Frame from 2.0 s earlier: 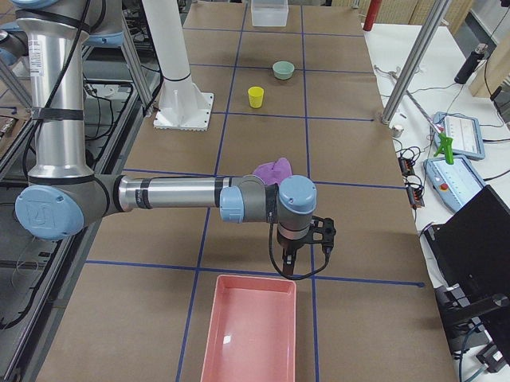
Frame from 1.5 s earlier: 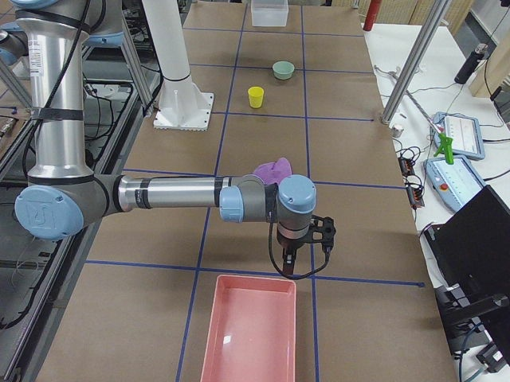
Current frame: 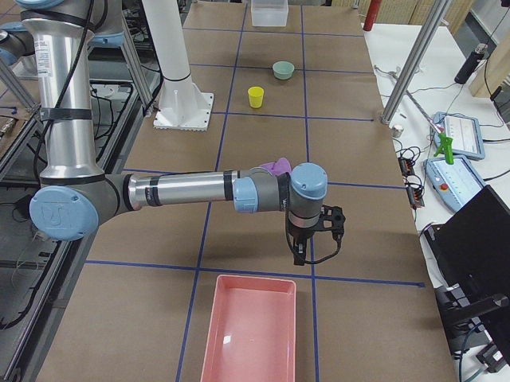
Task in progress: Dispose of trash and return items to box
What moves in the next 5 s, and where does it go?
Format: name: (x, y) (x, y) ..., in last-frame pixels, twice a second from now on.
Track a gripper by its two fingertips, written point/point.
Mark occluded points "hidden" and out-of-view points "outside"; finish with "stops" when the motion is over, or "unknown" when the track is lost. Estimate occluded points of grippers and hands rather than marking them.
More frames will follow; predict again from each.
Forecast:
pale green bowl: (283, 70) (283, 70) (283, 70) (283, 70) (283, 70) (283, 70) (285, 63) (287, 55) (289, 46) (293, 25) (298, 4)
robot's left gripper: outside outside outside (295, 11)/(298, 16) (287, 41)/(291, 47) (282, 59)/(285, 65) (282, 68)/(283, 71) (278, 63)/(278, 63) (286, 42)/(286, 42) (294, 16)/(294, 16) outside
robot's right gripper: (298, 235)/(298, 262) (302, 233)/(298, 259) (304, 223)/(303, 249) (301, 210)/(301, 236) (301, 209)/(301, 234) (302, 208)/(302, 233) (302, 207)/(302, 232) (302, 205)/(302, 230) (295, 188)/(300, 211) (281, 168)/(290, 186) (271, 164)/(280, 179)

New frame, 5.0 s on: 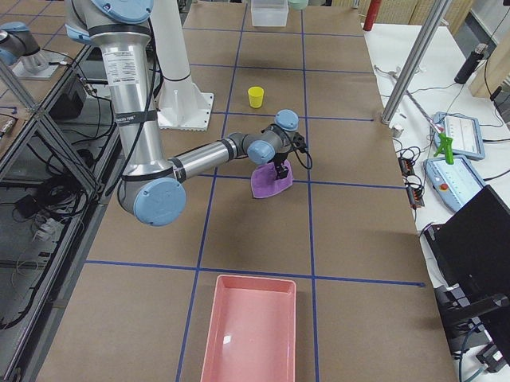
purple cloth: (272, 178) (275, 176) (281, 167) (286, 164) (291, 170) (295, 184) (294, 201) (291, 223) (288, 246) (283, 261) (277, 275)
pale green bowl: (298, 2) hidden hidden hidden (269, 11) stops
robot's left gripper: outside outside outside outside outside outside outside (293, 21)/(298, 25) (273, 58)/(277, 64) (261, 76)/(263, 83) (257, 85)/(259, 92)
robot's right gripper: (270, 164)/(279, 180) (274, 171)/(276, 175) (283, 157)/(283, 158) (288, 153)/(288, 154) (292, 161)/(293, 162) (297, 175)/(297, 175) (295, 194)/(295, 195) (293, 218)/(293, 219) (290, 238)/(290, 239) (284, 255)/(284, 256) (281, 266)/(280, 268)

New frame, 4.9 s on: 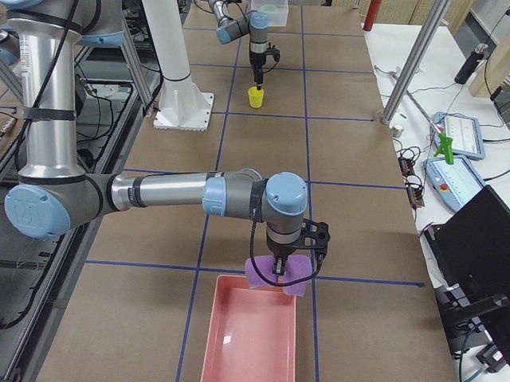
purple cloth: (278, 274) (275, 283) (268, 297) (260, 315) (252, 332) stops
yellow cup: (256, 97) (256, 97) (266, 86) (283, 67) (300, 49) (312, 26) hidden hidden hidden hidden hidden
robot's left gripper: (257, 83)/(259, 91) (256, 90)/(257, 95) (259, 88)/(259, 88) (275, 71)/(275, 71) (297, 47)/(298, 47) (311, 10)/(312, 10) outside outside outside outside outside
robot's right gripper: (281, 264)/(281, 266) (278, 273)/(278, 275) (273, 287)/(273, 288) (264, 307)/(263, 312) (274, 288)/(271, 318) (288, 247)/(290, 277) (298, 197)/(303, 221) (294, 191)/(300, 213) stops

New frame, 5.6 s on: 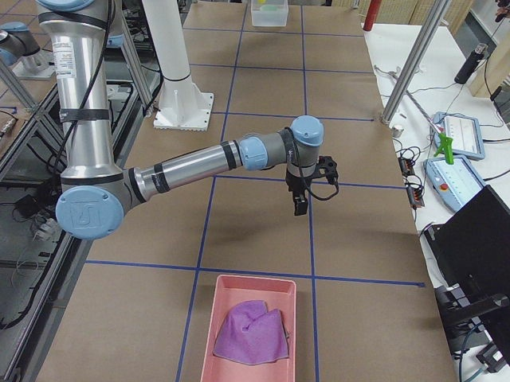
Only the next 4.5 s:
robot's left gripper: outside outside outside outside outside outside stops
robot's right gripper: (292, 193)/(298, 215) (293, 191)/(299, 213) (291, 195)/(297, 218) (286, 207)/(289, 231) (272, 226)/(271, 251) (265, 230)/(261, 257) stops

